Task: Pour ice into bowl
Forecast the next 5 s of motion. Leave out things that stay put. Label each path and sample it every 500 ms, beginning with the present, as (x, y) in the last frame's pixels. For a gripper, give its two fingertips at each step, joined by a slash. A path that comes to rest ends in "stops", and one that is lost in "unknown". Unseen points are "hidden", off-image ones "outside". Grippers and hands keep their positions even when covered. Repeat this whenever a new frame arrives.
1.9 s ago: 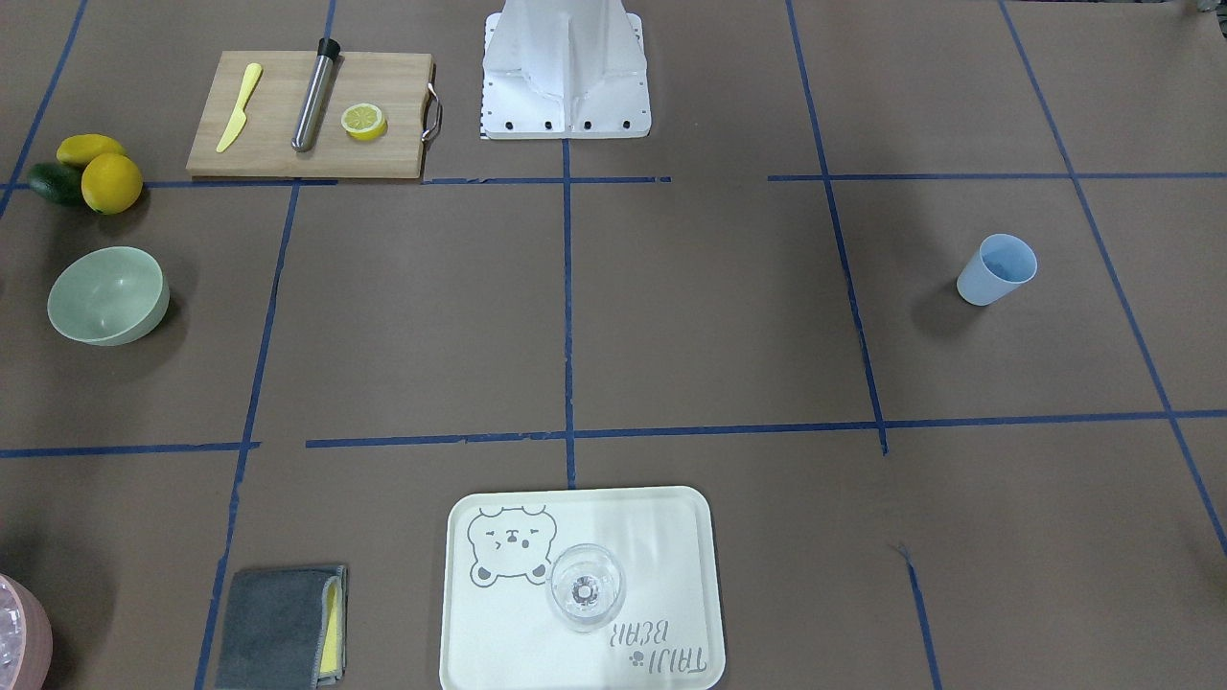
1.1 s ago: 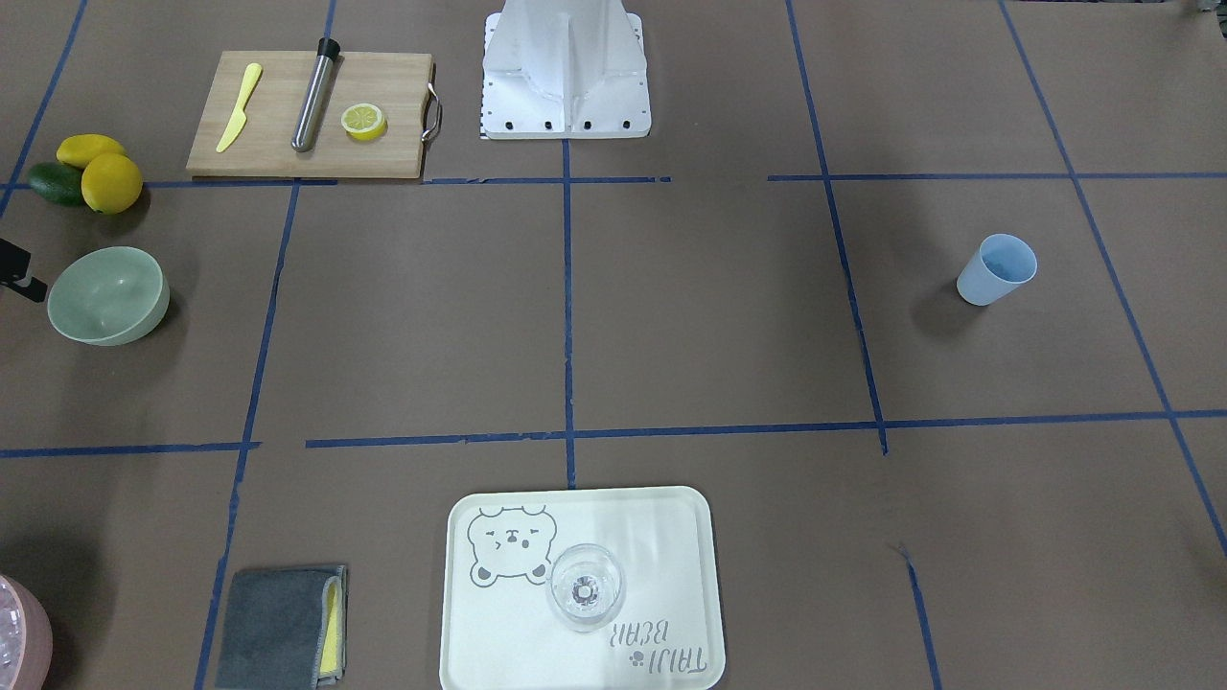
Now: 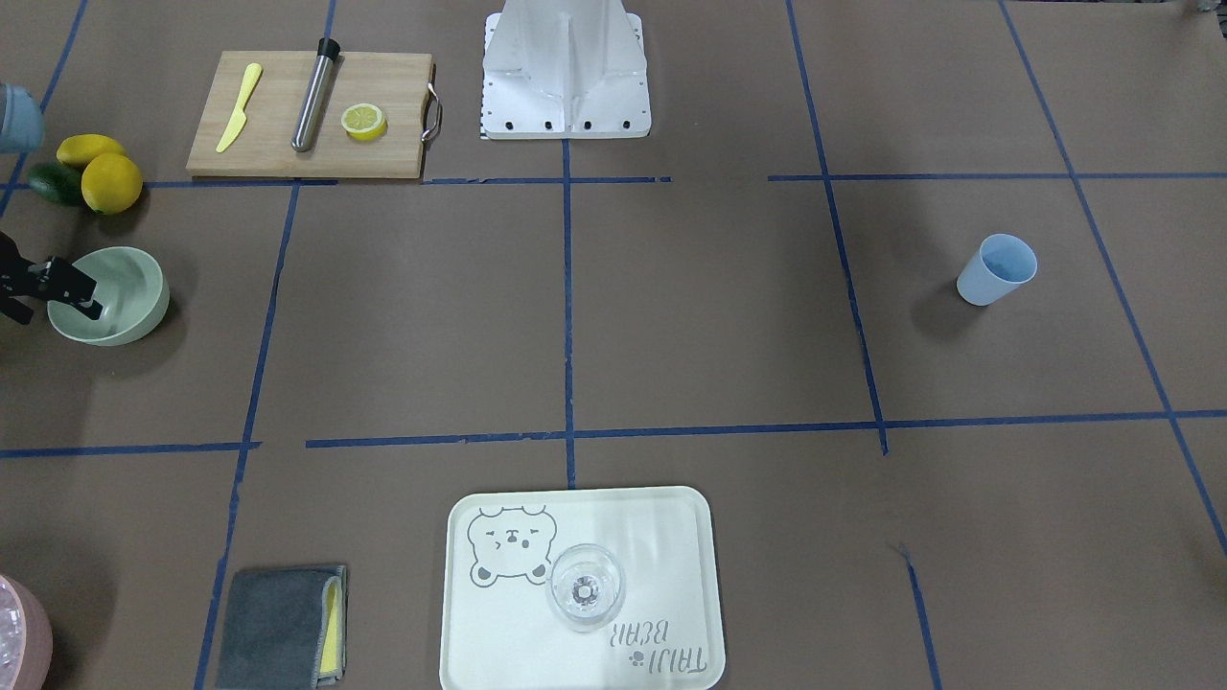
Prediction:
green bowl: (107, 295) (113, 290) (119, 286) (137, 280) (224, 268) (310, 256) (416, 242) (572, 225) (622, 242) (655, 266) (667, 277)
robot's left gripper: outside outside outside outside/(1196, 247) outside/(1151, 249) outside/(1138, 246) (1214, 290)/(1126, 245) (1210, 290)/(1123, 245) (1202, 291)/(1116, 246) (1191, 294)/(1107, 248) (1192, 297)/(1107, 252)
robot's right gripper: (95, 314)/(30, 319) (86, 320)/(67, 322) (85, 305)/(80, 306) (109, 293)/(104, 294) (146, 284)/(141, 285) (239, 274)/(233, 275) (393, 255)/(387, 255) (535, 231)/(529, 231) (616, 258)/(610, 257) (626, 279)/(620, 279) (624, 283)/(619, 282)

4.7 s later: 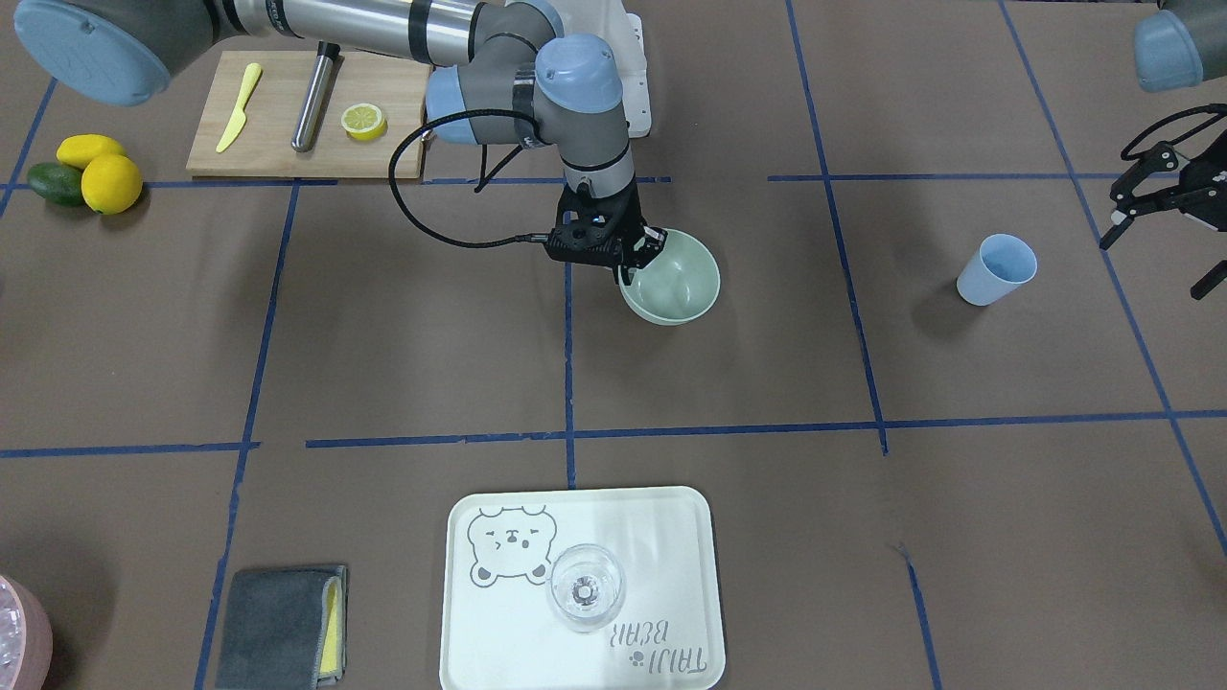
robot's left gripper: (1191, 295)/(1106, 249) (1192, 297)/(1106, 253) (1189, 296)/(1105, 253) (1179, 274)/(1097, 240) (1178, 216)/(1104, 191) (1114, 220)/(1050, 199) (1080, 226)/(1015, 211) (1058, 222)/(994, 211) (1034, 235)/(971, 227) (1009, 249)/(949, 242) (1029, 258)/(967, 253)
robot's right gripper: (625, 282)/(620, 281) (631, 284)/(615, 281) (658, 276)/(601, 266) (604, 269)/(541, 259) (429, 256)/(366, 251) (346, 265)/(280, 261) (337, 276)/(272, 270) stops

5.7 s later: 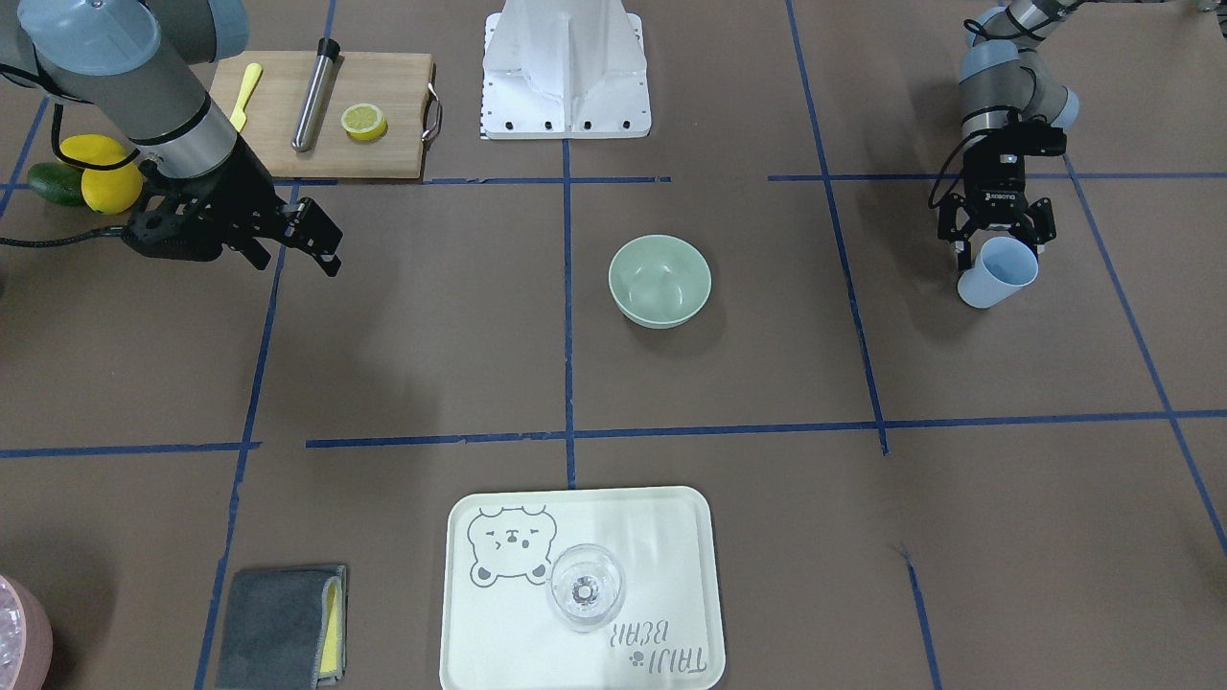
light blue cup: (999, 272) (1001, 274) (1003, 276) (972, 264) (907, 256) (816, 252) (760, 259) (727, 260) (719, 251) (721, 237) (722, 223)
robot's left gripper: (1029, 274)/(967, 271) (1035, 289)/(972, 289) (1026, 301)/(971, 301) (1004, 301)/(956, 298) (927, 283)/(872, 277) (841, 277)/(791, 279) (777, 293)/(744, 300) (731, 280)/(723, 295) (711, 268)/(726, 285) (702, 243)/(728, 262) (713, 231)/(732, 254)
robot's right gripper: (334, 272)/(269, 266) (333, 267)/(268, 262) (334, 266)/(268, 261) (336, 264)/(271, 259) (335, 265)/(269, 260) (319, 269)/(253, 263) (299, 274)/(234, 265) (286, 276)/(222, 264) (277, 277)/(213, 263) (262, 277)/(199, 262) (261, 278)/(197, 262)

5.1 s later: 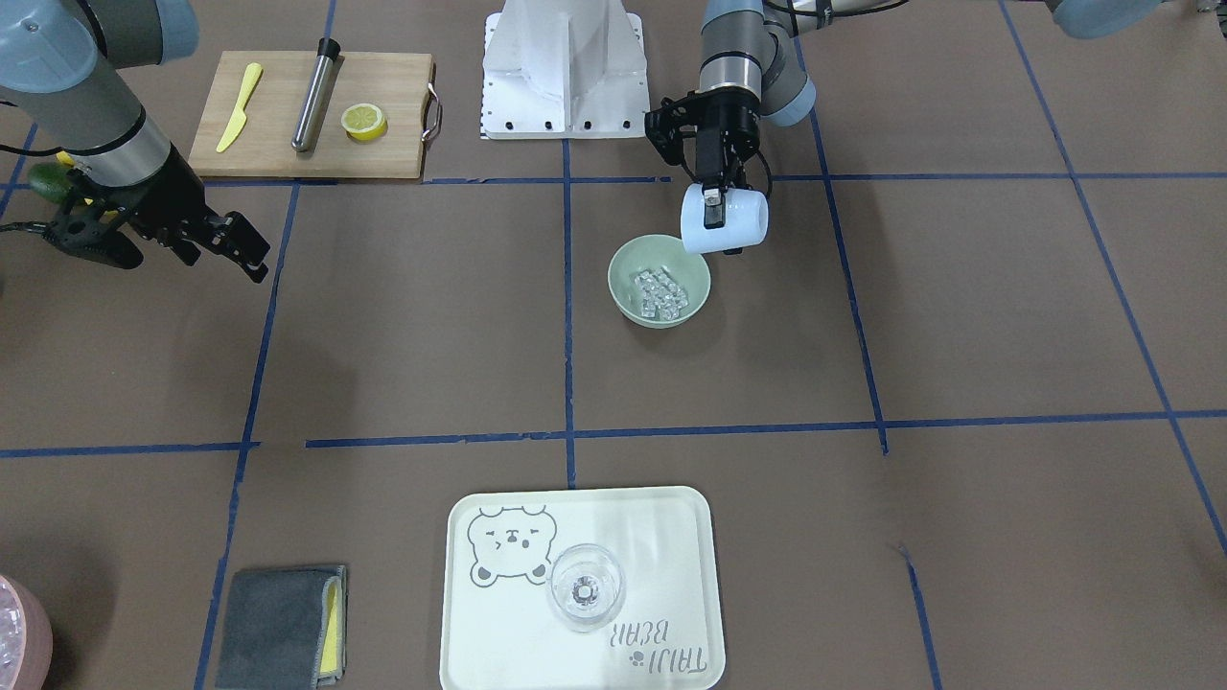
light blue cup: (723, 219) (731, 217) (751, 232) (784, 257) (839, 269) (897, 273) (956, 275) (995, 278) (1008, 282) (1005, 282) (999, 280)
robot's left gripper: (719, 229)/(731, 253) (743, 228)/(742, 254) (765, 240)/(758, 264) (795, 282)/(777, 295) (856, 305)/(818, 306) (941, 298)/(887, 295) (1000, 301)/(945, 302) (1028, 309)/(979, 311) (1039, 311)/(993, 315) (1025, 308)/(980, 311) (1017, 306)/(971, 308)
robot's right gripper: (260, 278)/(197, 262) (257, 278)/(193, 263) (258, 277)/(194, 262) (264, 273)/(200, 260) (270, 268)/(206, 255) (272, 266)/(208, 254) (278, 269)/(213, 258) (288, 271)/(224, 261) stops

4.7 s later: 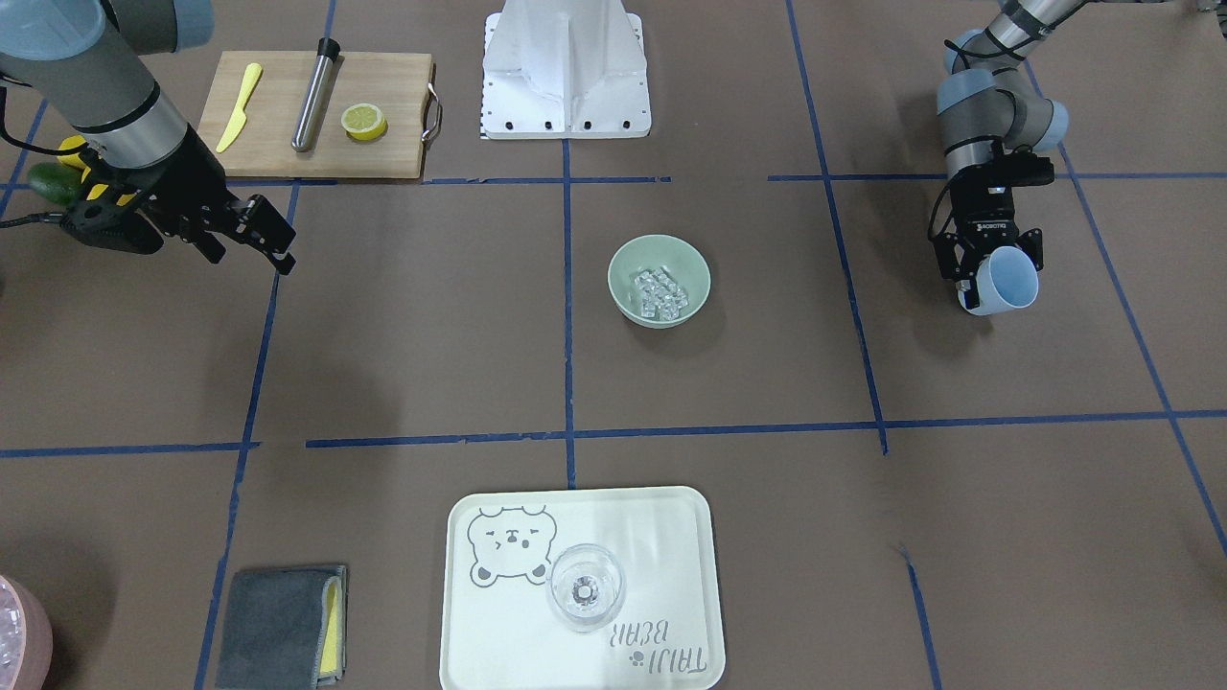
green bowl: (660, 282) (660, 282) (660, 282) (660, 282) (660, 282) (660, 282) (660, 282) (660, 282) (660, 282) (545, 273) (430, 263)
ice cubes: (658, 293) (658, 293) (658, 293) (658, 293) (658, 293) (658, 293) (658, 293) (658, 293) (658, 293) (549, 283) (441, 273)
robot's left gripper: (1019, 307)/(975, 310) (1019, 302)/(966, 304) (1022, 273)/(958, 270) (1017, 244)/(954, 230) (1064, 227)/(1001, 204) (1174, 232)/(1101, 211) outside/(1150, 248) outside/(1163, 290) outside/(1191, 310) (1225, 323)/(1150, 303) (1207, 331)/(1136, 319)
robot's right gripper: (288, 270)/(223, 260) (292, 269)/(227, 259) (304, 266)/(239, 258) (358, 253)/(295, 246) (475, 244)/(415, 236) (575, 265)/(517, 252) (615, 276)/(558, 262) (627, 280)/(573, 267) (621, 278)/(599, 273) (578, 262)/(575, 262) (420, 259)/(417, 258)

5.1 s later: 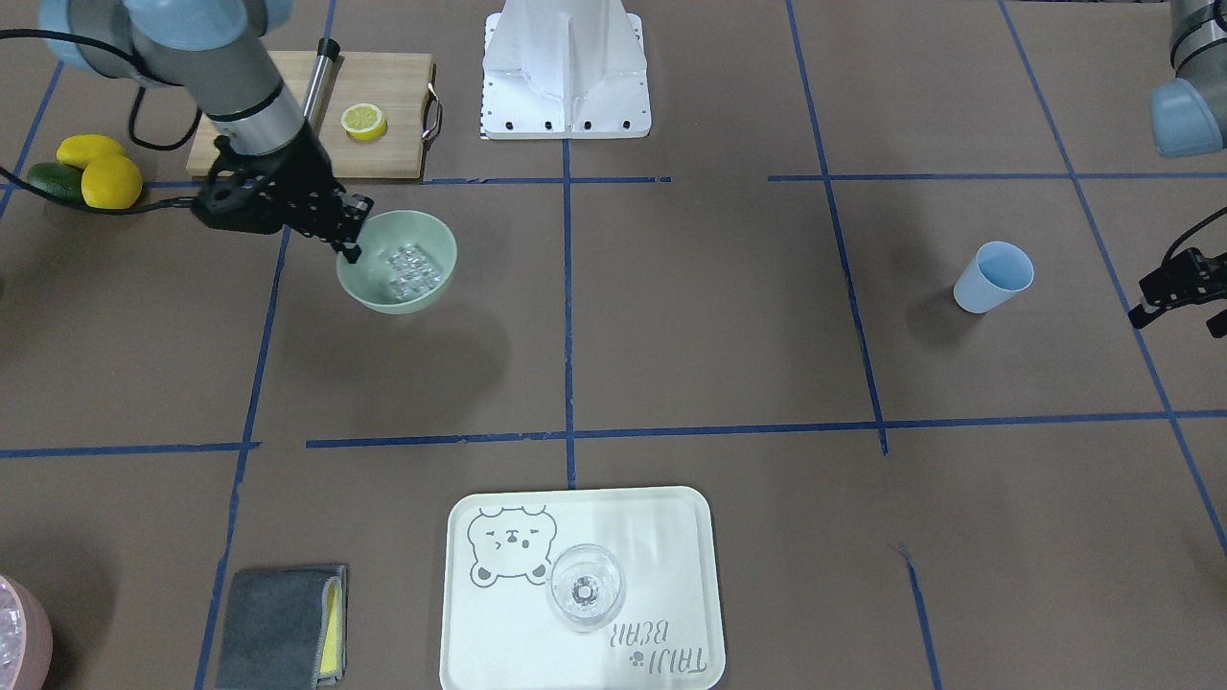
green bowl: (397, 261) (276, 271) (187, 278) (180, 281) stops
ice cubes: (410, 270) (295, 279) (210, 286) (201, 288) stops
robot's left gripper: (1209, 332)/(1136, 322) outside/(1175, 305) outside/(1185, 302) outside/(1186, 301) outside/(1188, 298) outside outside outside outside outside outside
robot's right gripper: (363, 260)/(359, 259) (195, 279)/(191, 279) (144, 281)/(141, 281) (138, 285)/(135, 285) (117, 288)/(88, 286) outside outside outside outside outside outside

